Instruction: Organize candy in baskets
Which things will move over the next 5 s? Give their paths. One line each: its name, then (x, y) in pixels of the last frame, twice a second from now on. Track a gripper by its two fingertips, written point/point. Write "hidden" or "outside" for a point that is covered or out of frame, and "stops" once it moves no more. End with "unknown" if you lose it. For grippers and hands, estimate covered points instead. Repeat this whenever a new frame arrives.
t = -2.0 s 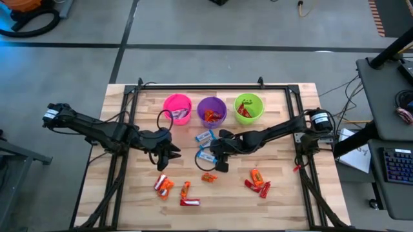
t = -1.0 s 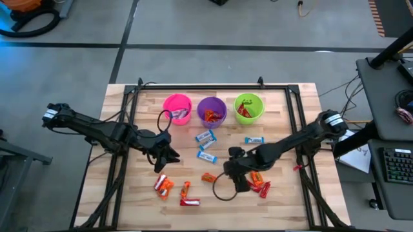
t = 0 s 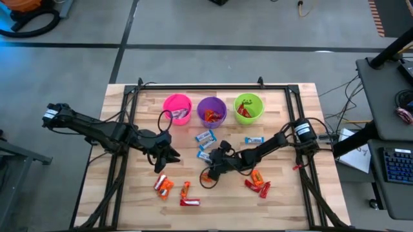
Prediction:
blue and white candy bar: (206, 157) (206, 161) (207, 155) (208, 146) (207, 139) (207, 134) (205, 129) (190, 116) (176, 100) (175, 100) (175, 105)
robot's left gripper: (180, 157)/(180, 161) (181, 156)/(181, 160) (182, 160)/(182, 163) (188, 150)/(189, 154) (200, 135)/(199, 142) (206, 131)/(206, 137) (208, 131)/(208, 132) (194, 117)/(194, 118) (177, 99)/(177, 99) stops
robot's right gripper: (206, 161)/(209, 154) (208, 164)/(209, 161) (207, 157)/(207, 157) (210, 145)/(210, 144) (211, 138)/(211, 137) (211, 136)/(211, 136) (211, 135)/(212, 132) (213, 132)/(217, 125) (215, 125)/(220, 120) (220, 114)/(225, 110) (222, 115)/(227, 111)

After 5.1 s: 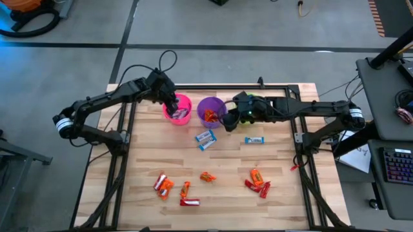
orange candy bar: (257, 177) (257, 177) (257, 177) (257, 177) (257, 177) (257, 177) (256, 176) (236, 144) (217, 114) (211, 103) (209, 106)
robot's left gripper: (177, 99)/(178, 101) (176, 99)/(179, 102) (183, 113)/(183, 118) (184, 118)/(184, 123) (187, 116)/(188, 120) (189, 117)/(190, 121) (189, 116)/(190, 121) (187, 118)/(188, 123) (182, 115)/(183, 120) (173, 107)/(175, 112) (170, 100)/(173, 104)
robot's right gripper: (223, 116)/(228, 112) (225, 133)/(230, 130) (244, 156)/(250, 153) (257, 166)/(263, 163) (251, 172)/(257, 169) (250, 174)/(254, 172) (252, 173)/(252, 173) (232, 157)/(232, 157) (212, 112)/(212, 112) (210, 97)/(210, 97) (210, 99)/(210, 99)

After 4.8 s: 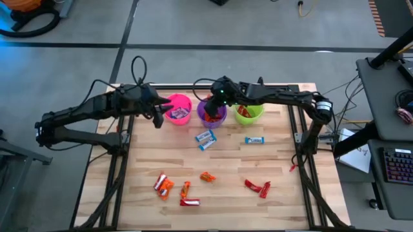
orange candy bar: (210, 103) (209, 109) (208, 114) stops
red and white candy bar: (159, 182) (159, 182) (159, 182) (159, 182) (159, 182) (159, 182) (159, 182) (164, 173) (169, 162) (174, 150) (185, 128)
robot's left gripper: (171, 101)/(173, 106) (170, 100)/(173, 103) (171, 103)/(174, 106) (162, 129)/(165, 131) (158, 148)/(160, 150) (155, 166)/(160, 170) (160, 172)/(166, 178) (160, 173)/(165, 179) (161, 174)/(163, 176) (173, 155)/(174, 157) (189, 111)/(190, 113)
robot's right gripper: (209, 98)/(209, 98) (208, 101)/(210, 99) (210, 102)/(214, 98) (213, 95)/(216, 90) (212, 97)/(214, 93) (212, 112)/(215, 108) (211, 118)/(214, 114) (211, 122)/(213, 118) (212, 123)/(215, 118) (210, 122)/(213, 117) (203, 122)/(204, 115)

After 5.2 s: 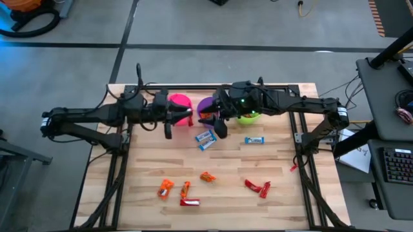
red and white candy bar: (190, 117) (198, 115) (199, 115) (205, 114) (240, 109) (247, 109) (247, 110) hidden hidden (247, 110) (247, 110)
robot's left gripper: (191, 110)/(192, 112) (198, 108)/(198, 110) (198, 107)/(198, 109) (192, 104)/(195, 112) (186, 105)/(189, 112) (186, 105)/(189, 112) (186, 106)/(189, 113) (184, 113)/(188, 119) stops
robot's right gripper: (199, 120)/(200, 113) (196, 120)/(196, 112) (196, 117)/(196, 116) (206, 117)/(207, 116) (247, 103)/(248, 102) (250, 102)/(251, 102) (247, 102)/(250, 100) (243, 110)/(248, 107) (245, 133)/(249, 129) (259, 162)/(261, 157) (253, 184)/(254, 179)

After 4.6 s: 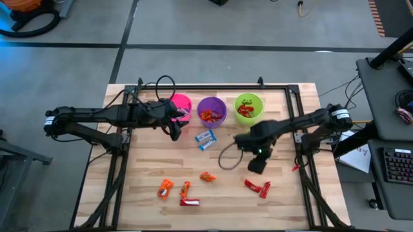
red candy bar: (252, 186) (252, 186) (252, 186) (254, 186) (253, 186) hidden hidden (250, 101) (250, 104) (249, 106) (248, 109)
robot's left gripper: (184, 115)/(188, 121) (184, 115)/(188, 121) (184, 115)/(188, 121) (184, 115)/(188, 121) (184, 115)/(188, 121) (183, 114)/(188, 119) (174, 83)/(179, 88) (164, 65)/(171, 71) (165, 61)/(172, 66) (158, 57)/(165, 61) (156, 58)/(164, 62)
robot's right gripper: (261, 168)/(263, 162) (251, 184)/(252, 178) (248, 184)/(250, 180) (247, 183)/(248, 180) (245, 185)/(246, 184) (226, 162)/(226, 161) (232, 108)/(232, 108) (245, 93)/(245, 93) (243, 96)/(244, 95) (242, 101)/(242, 100) (243, 102)/(244, 98)

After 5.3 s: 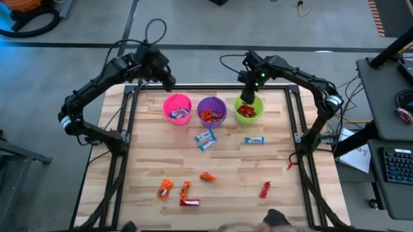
wide orange candy packet: (165, 189) (165, 189) (165, 189) (165, 189) (165, 189) (165, 189) (165, 189) (167, 179) (174, 142) (183, 118) (187, 117)
robot's left gripper: (169, 74)/(174, 79) (168, 112)/(171, 116) (164, 143)/(166, 146) (157, 165)/(161, 169) (159, 175)/(165, 181) (164, 179)/(168, 184) (167, 182)/(169, 184) (168, 179)/(168, 179) (175, 138)/(175, 138) (182, 110)/(182, 110) (186, 109)/(186, 109)
robot's right gripper: (241, 98)/(243, 94) (242, 95)/(245, 91) (240, 111)/(243, 106) (239, 124)/(243, 119) (239, 132)/(242, 126) (239, 132)/(242, 126) (239, 133)/(242, 127) (237, 132)/(241, 126) (216, 127)/(217, 120) (188, 114)/(191, 106) (189, 114)/(190, 108)

